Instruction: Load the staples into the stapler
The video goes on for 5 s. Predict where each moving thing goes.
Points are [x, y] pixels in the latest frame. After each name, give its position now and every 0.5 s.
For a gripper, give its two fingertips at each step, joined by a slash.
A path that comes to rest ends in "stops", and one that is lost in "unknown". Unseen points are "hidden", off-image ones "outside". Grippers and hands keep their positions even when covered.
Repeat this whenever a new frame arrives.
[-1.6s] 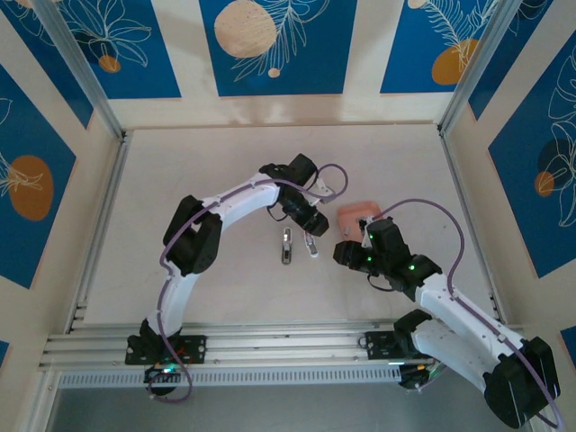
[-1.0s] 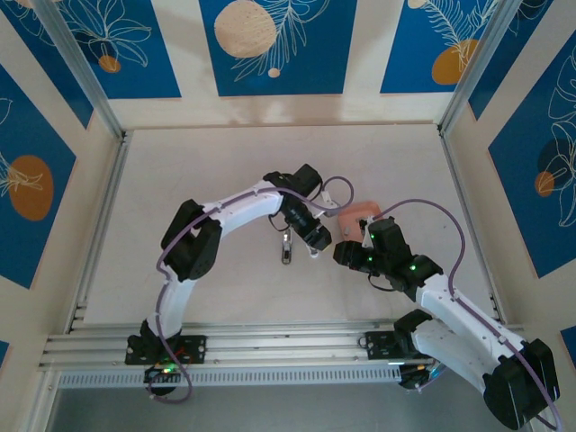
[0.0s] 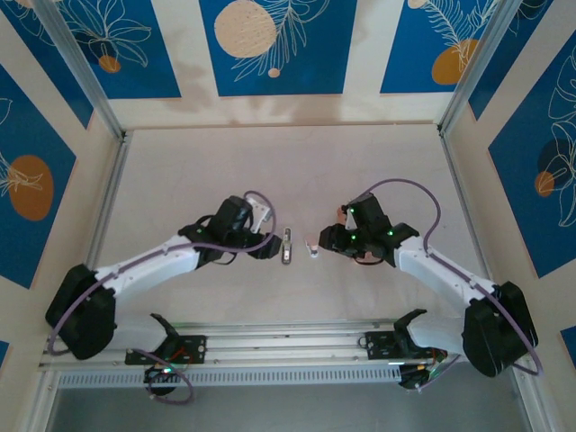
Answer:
robot's left gripper: [262, 234]/[278, 242] [241, 242]/[260, 246] [241, 241]/[260, 244] [242, 241]/[261, 244] [242, 241]/[261, 245] [242, 240]/[261, 244] [244, 240]/[262, 244] [247, 235]/[266, 240] [268, 208]/[285, 213] [286, 198]/[300, 204] [286, 196]/[301, 201]
robot's right gripper: [321, 241]/[333, 245] [316, 238]/[327, 242] [315, 244]/[321, 246] [316, 247]/[319, 249] [316, 246]/[320, 247] [314, 239]/[320, 240] [315, 246]/[320, 247] [316, 231]/[327, 232] [316, 217]/[328, 219] [334, 218]/[345, 221] [353, 230]/[363, 236]

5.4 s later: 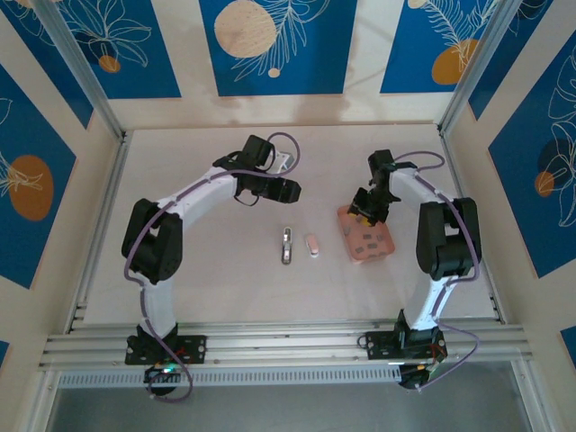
strip of staples: [366, 237] [366, 237] [366, 237] [366, 237] [366, 236] [365, 235] [365, 228] [365, 219] hidden hidden hidden
robot's left gripper: [281, 192]/[297, 196] [276, 190]/[293, 194] [265, 185]/[282, 193] [260, 190]/[277, 199] [260, 189]/[276, 198] [259, 189]/[276, 198] [259, 187]/[276, 196] [254, 185]/[272, 190] [251, 196]/[269, 201] [248, 194]/[266, 198] [244, 206]/[262, 211]
robot's right gripper: [353, 216]/[361, 221] [362, 218]/[370, 225] [363, 227]/[368, 236] [365, 227]/[369, 236] [366, 230]/[370, 240] [366, 233]/[368, 238] [366, 228]/[368, 232] [353, 214]/[356, 218] [335, 229]/[339, 231] [319, 242]/[323, 243] [297, 255]/[301, 255]

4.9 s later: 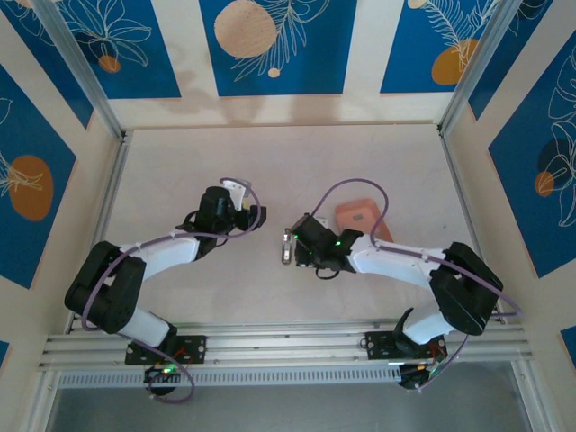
robot's left gripper: [245, 203]/[263, 208] [239, 213]/[257, 218] [237, 214]/[256, 218] [237, 213]/[255, 218] [236, 214]/[255, 218] [236, 215]/[255, 219] [236, 215]/[255, 220] [236, 215]/[254, 220] [235, 215]/[254, 220] stops
robot's right gripper: [302, 254]/[306, 254] [289, 252]/[293, 252] [288, 248]/[292, 248] [287, 249]/[291, 249] [286, 252]/[290, 252] [287, 251]/[291, 251] [285, 249]/[289, 249] [286, 252]/[290, 253] [286, 253]/[290, 253] [284, 254]/[291, 254] [283, 246]/[293, 246]

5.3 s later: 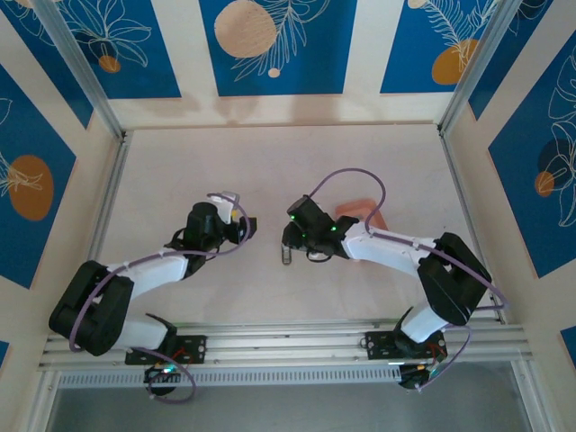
robot's left gripper: [236, 213]/[254, 217] [240, 215]/[257, 219] [240, 216]/[257, 220] [264, 213]/[277, 219] [285, 218]/[294, 224] [293, 227]/[300, 234] [294, 235]/[300, 244] [291, 241]/[297, 250] [267, 227]/[279, 234] [259, 225]/[273, 231] [256, 226]/[270, 232]
robot's right gripper: [288, 237]/[297, 238] [290, 250]/[297, 252] [287, 252]/[293, 254] [291, 238]/[301, 240] [304, 244]/[315, 246] [308, 243]/[319, 246] [309, 242]/[320, 245] [305, 244]/[316, 247] [290, 245]/[299, 247] [283, 253]/[289, 254] [287, 253]/[297, 254]

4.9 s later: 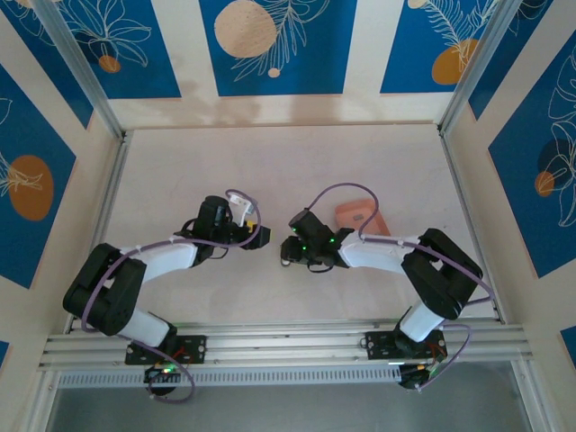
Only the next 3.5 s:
pink tray of staples: [364, 230] [364, 230] [364, 230] [362, 230] [352, 232] [340, 236] stops
robot's left gripper: [256, 226]/[270, 231] [246, 216]/[263, 223] [212, 204]/[236, 209] [212, 205]/[236, 211] [207, 205]/[231, 210] [178, 193]/[209, 195] [172, 215]/[204, 218] [163, 203]/[195, 202]
robot's right gripper: [285, 252]/[294, 253] [292, 243]/[304, 243] [342, 210]/[357, 216] [329, 226]/[343, 233] [310, 234]/[324, 239] [336, 194]/[365, 198] [370, 204]/[400, 205] [363, 203]/[390, 202]

